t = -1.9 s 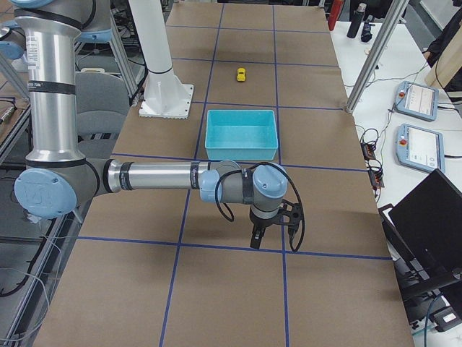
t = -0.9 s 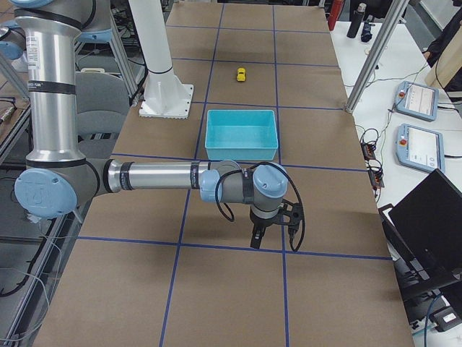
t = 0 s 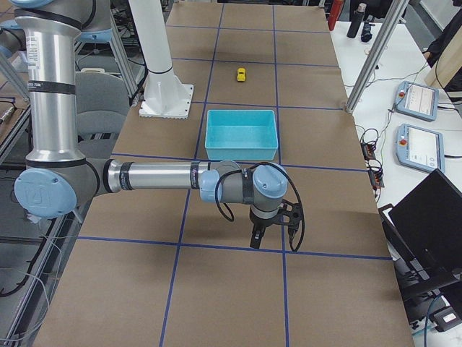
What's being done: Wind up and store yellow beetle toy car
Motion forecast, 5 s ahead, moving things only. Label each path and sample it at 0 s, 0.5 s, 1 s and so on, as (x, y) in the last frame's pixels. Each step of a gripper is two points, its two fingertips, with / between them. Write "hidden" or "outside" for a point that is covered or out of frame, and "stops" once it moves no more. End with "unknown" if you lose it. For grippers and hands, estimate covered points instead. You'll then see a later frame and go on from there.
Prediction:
robot's left gripper: outside outside outside outside/(258, 1) (266, 0)/(262, 7) (275, 7)/(269, 14) (275, 19)/(267, 26) (273, 31)/(263, 37) (269, 44)/(258, 49) (267, 52)/(253, 57) (266, 60)/(251, 62)

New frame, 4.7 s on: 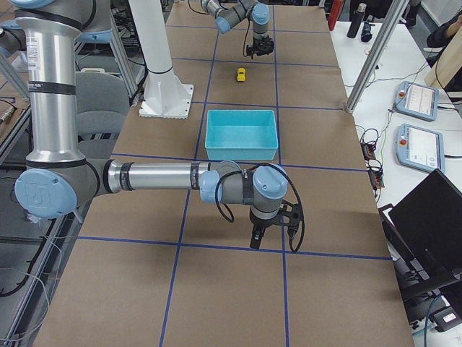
robot's left gripper: (267, 55)/(253, 59) (264, 63)/(249, 65) (254, 70)/(240, 70) (245, 74)/(231, 73) (247, 73)/(232, 72) (248, 75)/(234, 74) (248, 77)/(234, 76) (248, 78)/(234, 77) (246, 79)/(235, 78) (244, 79)/(237, 78) (251, 73)/(243, 73)

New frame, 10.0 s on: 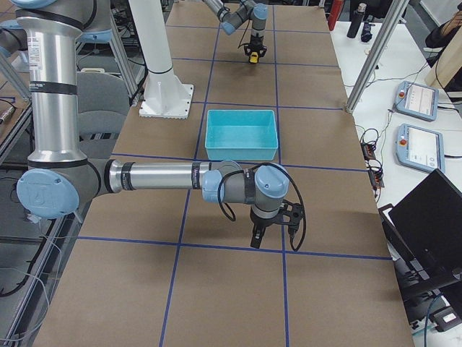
yellow beetle toy car: (253, 57) (253, 56) (253, 54) (253, 53) (253, 52) (253, 51) (253, 50) (253, 48) (253, 48) (253, 50) (250, 64)
robot's left gripper: (258, 62)/(250, 61) (257, 60)/(250, 59) (256, 59)/(249, 58) (256, 58)/(249, 57) (257, 57)/(250, 56) (256, 56)/(249, 55) (257, 55)/(250, 53) (257, 53)/(250, 52) (257, 52)/(250, 51) (258, 51)/(250, 50) (261, 50)/(249, 48)

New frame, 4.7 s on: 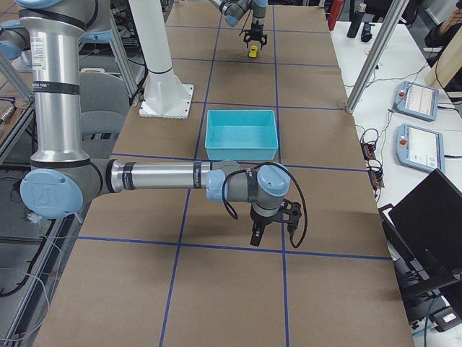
yellow beetle toy car: (253, 51) (248, 73) (243, 95) (238, 114) hidden hidden (238, 114) stops
robot's left gripper: (260, 51)/(249, 49) (261, 49)/(249, 47) (267, 42)/(254, 42) (274, 29)/(263, 33) (281, 11)/(274, 17) outside/(279, 7) outside outside stops
robot's right gripper: (260, 218)/(254, 242) (260, 218)/(254, 241) (261, 216)/(256, 240) (262, 214)/(258, 237) (273, 191)/(271, 214) (268, 146)/(271, 167) (256, 97)/(267, 111) (236, 85)/(253, 90) (230, 88)/(248, 89) (227, 98)/(244, 97) (227, 105)/(243, 104)

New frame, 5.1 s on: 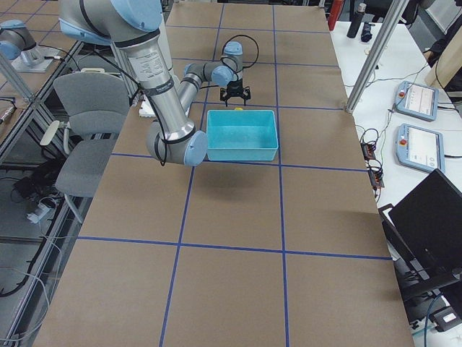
yellow beetle toy car: (238, 114) (238, 114) (238, 114) (238, 113) (238, 106) (238, 99) (248, 85) (249, 97) (246, 120) (243, 135) (240, 141)
robot's right gripper: (228, 106)/(244, 105) (231, 108)/(247, 108) (233, 109)/(249, 109) (232, 111)/(247, 111) (232, 113)/(243, 113) (235, 100)/(243, 100) (245, 78)/(254, 79) (252, 98)/(261, 98) (243, 123)/(252, 122) (237, 134)/(246, 133) (233, 134)/(247, 134)

